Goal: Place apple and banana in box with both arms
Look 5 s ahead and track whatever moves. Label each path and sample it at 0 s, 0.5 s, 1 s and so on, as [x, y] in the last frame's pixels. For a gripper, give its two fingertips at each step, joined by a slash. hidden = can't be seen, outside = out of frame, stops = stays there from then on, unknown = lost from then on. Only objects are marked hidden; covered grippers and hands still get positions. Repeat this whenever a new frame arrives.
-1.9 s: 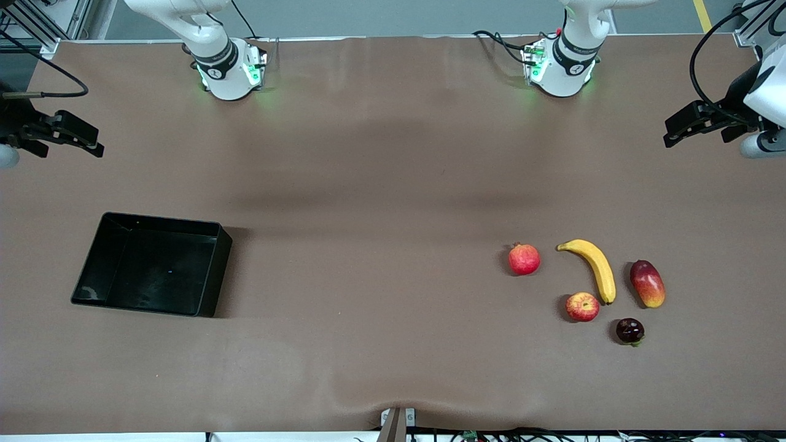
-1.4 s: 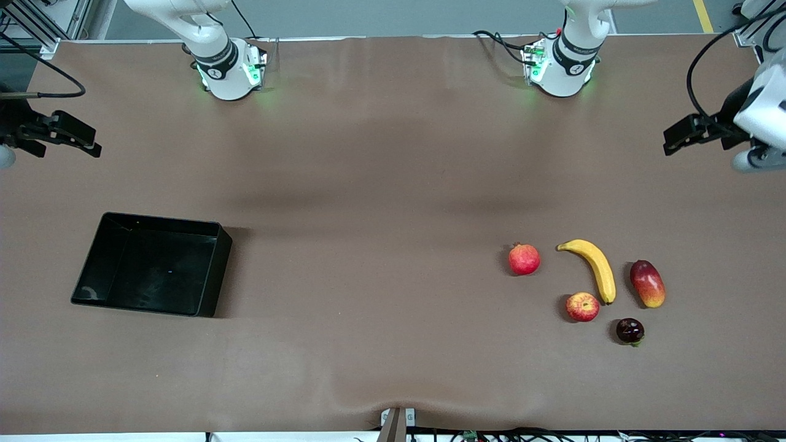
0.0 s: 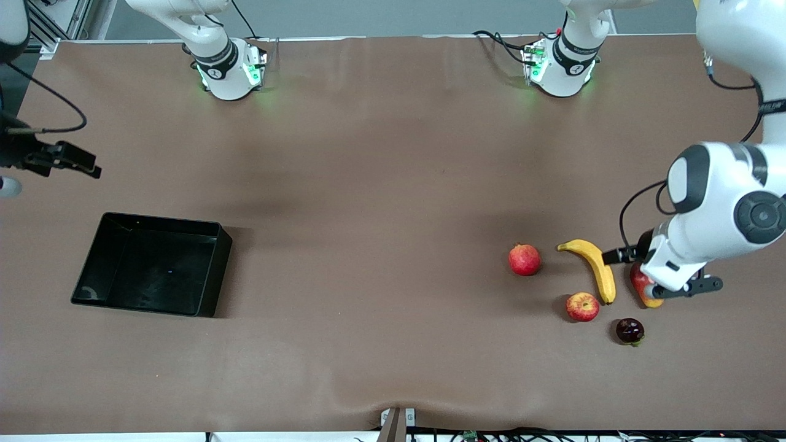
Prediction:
black box: [152, 264] [152, 264] [152, 264] [152, 264] [152, 264] [152, 264] [151, 265] [173, 256] [233, 245] [318, 235] [379, 219]
red-yellow apple: [582, 307] [582, 307] [582, 307] [582, 307] [582, 307] [582, 307] [582, 307] [584, 307] [591, 301] [591, 286] [573, 281]
robot's left gripper: [607, 261]/[645, 255] [595, 289]/[630, 282] [574, 302]/[609, 297] [567, 304]/[601, 300] [562, 307]/[596, 305] [565, 307]/[600, 307] [564, 305]/[598, 305] [573, 309]/[601, 310] [577, 297]/[606, 298] [576, 281]/[607, 281] [559, 278]/[589, 276]
robot's right gripper: [50, 172]/[97, 174] [54, 210]/[96, 212] [58, 238]/[96, 239] [77, 251]/[111, 251] [91, 254]/[117, 255] [104, 258]/[105, 258] [95, 264]/[96, 264] [117, 257]/[118, 257] [177, 246]/[179, 246] [257, 233]/[258, 233] [318, 217]/[319, 217]

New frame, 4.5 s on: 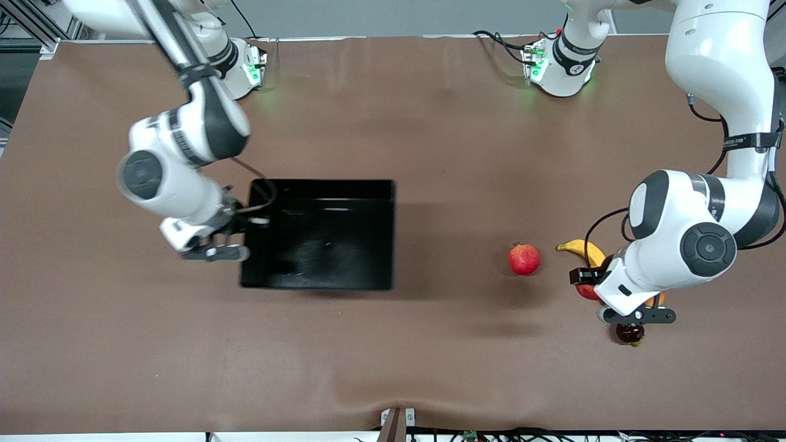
black box: [318, 235] [380, 219] [396, 215] [400, 224] stops
red-yellow apple: [591, 286] [573, 281] [556, 276] [525, 266] [496, 253] hidden [447, 224] [444, 220] [441, 217] [438, 216] [434, 214]
robot's left gripper: [576, 281]/[607, 281] [558, 278]/[589, 276] [540, 274]/[570, 269] [510, 266]/[538, 257] [478, 252]/[506, 242] [443, 226]/[469, 216] [422, 223]/[446, 213] [418, 225]/[440, 215] [420, 220]/[442, 210] stops
robot's right gripper: [258, 233]/[259, 233] [318, 217]/[319, 217] [341, 207]/[342, 207] [344, 215]/[347, 215] [327, 220]/[353, 224] [241, 234]/[274, 241] [164, 245]/[200, 246] [89, 221]/[129, 220] [42, 183]/[89, 185] [33, 160]/[82, 163] [51, 155]/[102, 156]

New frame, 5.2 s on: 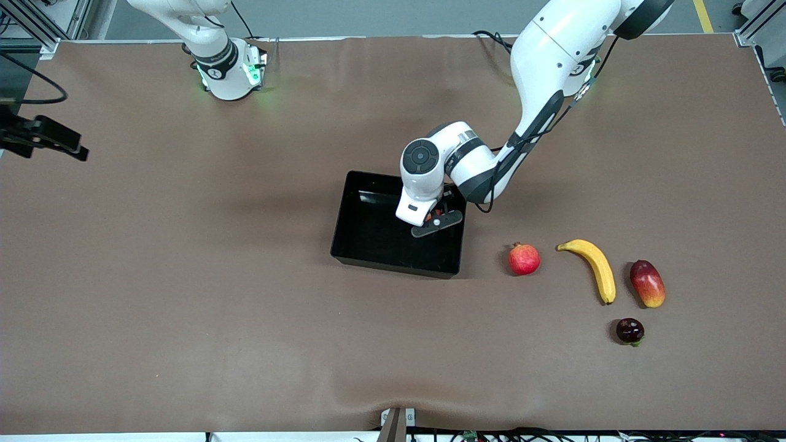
robot's left gripper: [415, 218]/[437, 209] [412, 218]/[440, 207] [418, 223]/[449, 209] [466, 240]/[502, 225] [529, 255]/[567, 242] [581, 257]/[620, 243] [609, 261]/[646, 246] [607, 262]/[643, 249] [608, 265]/[644, 253] [608, 273]/[640, 261] [589, 269]/[613, 258]
robot's right gripper: [32, 153]/[83, 156] [12, 143]/[64, 148] [17, 136]/[69, 141] [18, 138]/[70, 143] [17, 140]/[70, 144] [16, 141]/[69, 145] [15, 141]/[67, 146] [17, 143]/[69, 147] stops

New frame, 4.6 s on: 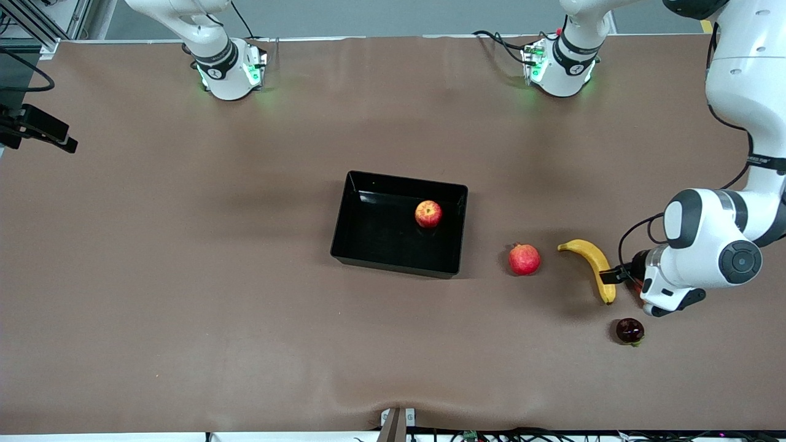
yellow banana: [594, 266] [594, 266] [592, 267] [595, 268] [560, 261] [495, 243] [426, 222] [398, 217] [389, 219] [381, 220] [380, 224]
robot's left gripper: [603, 275]/[633, 262] [587, 267]/[611, 256] [590, 263]/[601, 258] [593, 264]/[604, 259] [580, 261]/[593, 257] [488, 240]/[503, 238] [420, 209]/[434, 207] [389, 211]/[402, 211] [380, 209]/[393, 209] [375, 213]/[388, 213] [376, 223]/[401, 223]

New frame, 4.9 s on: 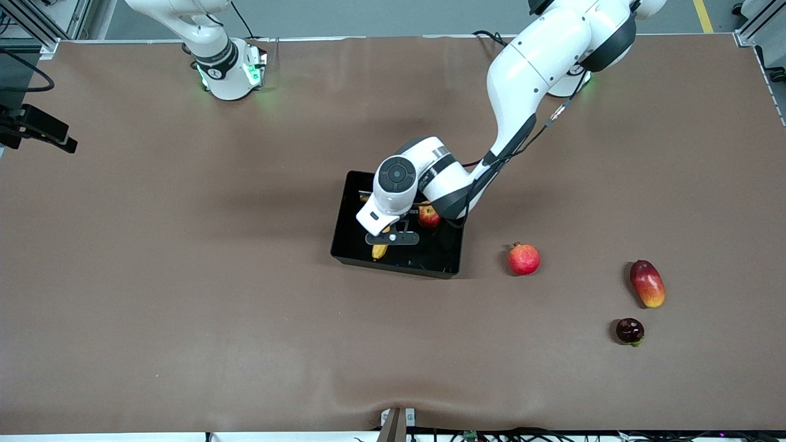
robot's left gripper: [377, 221]/[399, 221] [403, 246]/[439, 241] [537, 265]/[581, 253] [597, 229]/[646, 219] [623, 186]/[676, 178] [650, 156]/[703, 149] [654, 134]/[709, 131] [658, 133]/[712, 132] [664, 134]/[719, 133] [666, 135]/[721, 134] [675, 136]/[730, 134]

